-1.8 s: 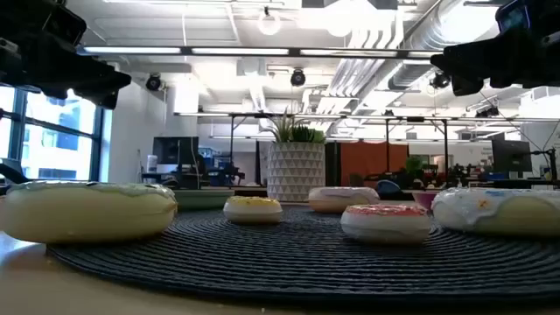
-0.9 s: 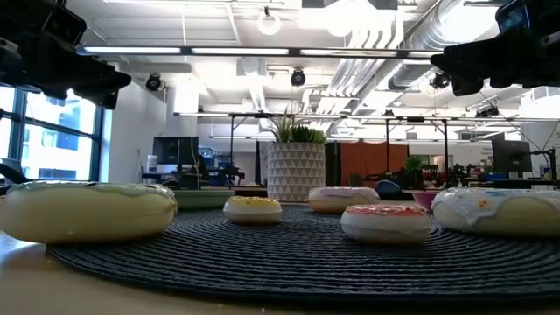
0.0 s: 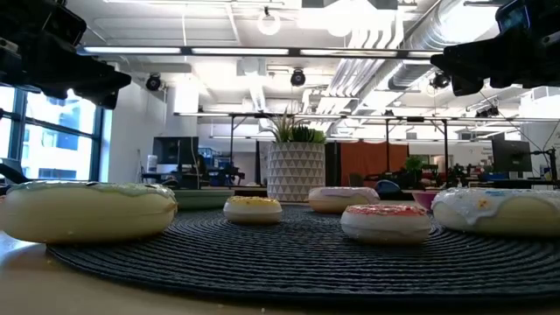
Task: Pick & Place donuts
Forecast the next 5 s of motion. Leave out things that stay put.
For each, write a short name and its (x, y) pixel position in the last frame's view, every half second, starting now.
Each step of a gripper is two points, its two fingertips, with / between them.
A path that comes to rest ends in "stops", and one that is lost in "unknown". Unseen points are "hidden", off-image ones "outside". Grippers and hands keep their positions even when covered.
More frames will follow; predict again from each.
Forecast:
robot's left gripper: (128, 79)/(115, 72) (128, 79)/(115, 72) (128, 79)/(115, 72) (128, 79)/(115, 72) (128, 79)/(115, 72) (128, 79)/(115, 72) (129, 78)/(116, 74) (129, 78)/(116, 74) (131, 80)/(119, 75) (139, 58)/(130, 51) (144, 46)/(135, 38)
robot's right gripper: (443, 54)/(433, 59) (443, 54)/(433, 59) (443, 54)/(433, 59) (443, 54)/(433, 59) (443, 54)/(433, 59) (443, 54)/(433, 59) (443, 54)/(433, 59) (443, 54)/(433, 59) (443, 54)/(433, 59) (443, 53)/(433, 59) (438, 39)/(430, 45)

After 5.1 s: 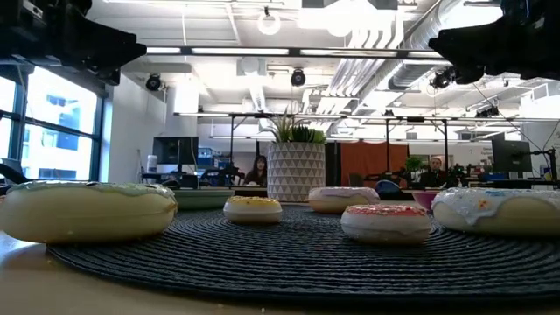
purple frosted donut: (344, 199) (344, 199) (344, 199) (344, 199) (345, 199) (348, 197) (395, 162) (438, 176) (481, 191) hidden hidden
robot's left gripper: (145, 48)/(137, 40) (156, 45)/(142, 34) (159, 41)/(150, 29) (159, 48)/(150, 37) (159, 55)/(149, 44) stops
robot's right gripper: (438, 36)/(430, 42) (429, 44)/(420, 54) (381, 80)/(370, 89) (357, 162)/(340, 167) (362, 202)/(347, 199) (357, 194)/(352, 194) (398, 157)/(398, 157) (462, 161)/(463, 161) (475, 190)/(476, 189) (458, 168)/(457, 169) (436, 114)/(418, 130)

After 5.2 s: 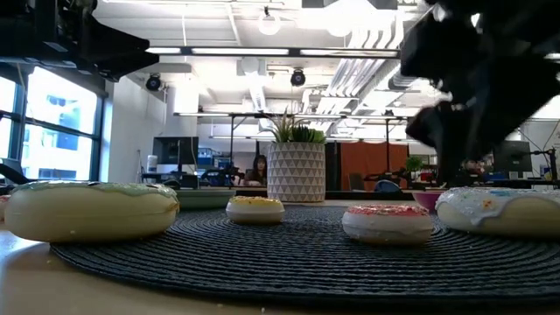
blue frosted donut: (509, 212) (503, 203) (499, 188) (507, 151) (524, 176) (525, 183) (524, 185) (524, 184) (522, 183) stops
robot's left gripper: (158, 56)/(149, 45) (158, 57)/(149, 45) (158, 57)/(149, 45) (158, 57)/(149, 45) (158, 61)/(149, 50) (158, 61)/(149, 50) (158, 59)/(149, 48) (158, 59)/(149, 47) (158, 57)/(149, 45) (158, 57)/(149, 43) (177, 52)/(163, 35)
robot's right gripper: (474, 164)/(447, 178) (474, 217)/(450, 220) (463, 179)/(462, 179) (496, 147)/(495, 147) (526, 188)/(526, 187) (520, 183)/(517, 181) (530, 186)/(523, 183) (535, 186)/(527, 185) (510, 152)/(504, 154) (410, 73)/(399, 82) (384, 96)/(374, 99)

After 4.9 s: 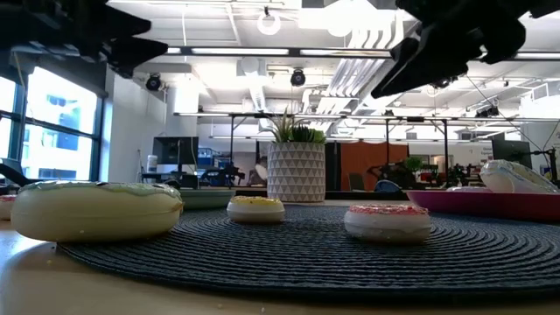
green frosted donut: (97, 212) (97, 212) (97, 212) (95, 212) (101, 213) (218, 117) (315, 60) (318, 60) (322, 60) (329, 74) (338, 98)
small pink sprinkled donut: (388, 224) (388, 224) (388, 224) (390, 224) (397, 224) (404, 224) stops
robot's left gripper: (168, 47)/(153, 29) (200, 104)/(175, 87) (185, 143)/(147, 112) (166, 194)/(131, 178) (158, 216)/(131, 205) (244, 105)/(243, 104) (307, 75)/(307, 72) (318, 73)/(318, 71) (315, 72)/(314, 69) (316, 80)/(316, 77) (320, 94)/(320, 75)
robot's right gripper: (385, 95)/(374, 97) (383, 95)/(373, 98) (386, 94)/(374, 98) (388, 95)/(375, 99) (378, 69)/(358, 62) (379, 48)/(356, 41) (367, 62)/(349, 42) (357, 65)/(337, 45) (330, 72)/(319, 53) (328, 70)/(324, 61) (336, 88)/(331, 80)

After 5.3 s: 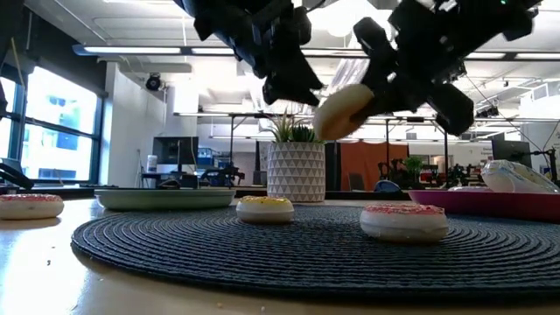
green frosted donut: (344, 112) (410, 130) (477, 148) (473, 154) (468, 146) (462, 161) (452, 174) (427, 182) stops
robot's left gripper: (315, 103)/(317, 90) (313, 105)/(314, 93) (315, 103)/(316, 91) (314, 106)/(317, 94) (314, 106)/(317, 94) (314, 106)/(317, 94) (314, 106)/(318, 94) (313, 107)/(317, 95) (275, 81)/(274, 74) (208, 42)/(207, 38) (183, 28)/(181, 22)
robot's right gripper: (351, 118)/(346, 112) (410, 106)/(406, 103) (482, 146)/(478, 145) (474, 152)/(470, 150) (473, 149)/(463, 142) (471, 150)/(454, 140) (483, 157)/(453, 138) (451, 135)/(432, 119) (441, 66)/(438, 66) (411, 59)/(380, 67) (427, 162)/(372, 166)

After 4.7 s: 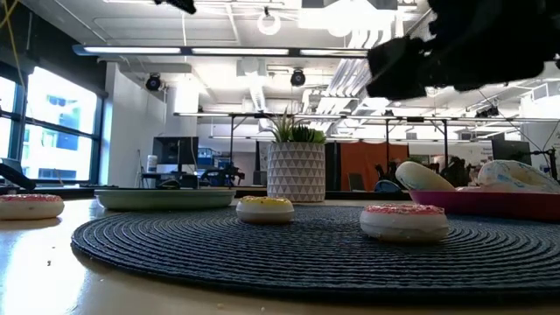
small pink sprinkled donut: (404, 224) (406, 214) (395, 207) (367, 186) (236, 101) (221, 154) (217, 177) (214, 180) (185, 194) stops
robot's left gripper: (195, 15)/(193, 9) (179, 41)/(177, 35) (180, 41)/(179, 34) (180, 41)/(178, 34) (186, 34)/(185, 27) (184, 35)/(182, 28) (183, 36)/(181, 29) (176, 43)/(174, 37) (175, 44)/(173, 37) (112, 73)/(105, 65) (64, 127)/(52, 126)
robot's right gripper: (419, 83)/(372, 93) (438, 222)/(378, 218) (433, 219)/(383, 219) (389, 196)/(378, 198) (235, 104)/(236, 104) (212, 153)/(213, 154) (215, 175)/(217, 176) (214, 174)/(222, 177) (208, 157)/(214, 166) (232, 116)/(226, 125) (255, 156)/(245, 157)

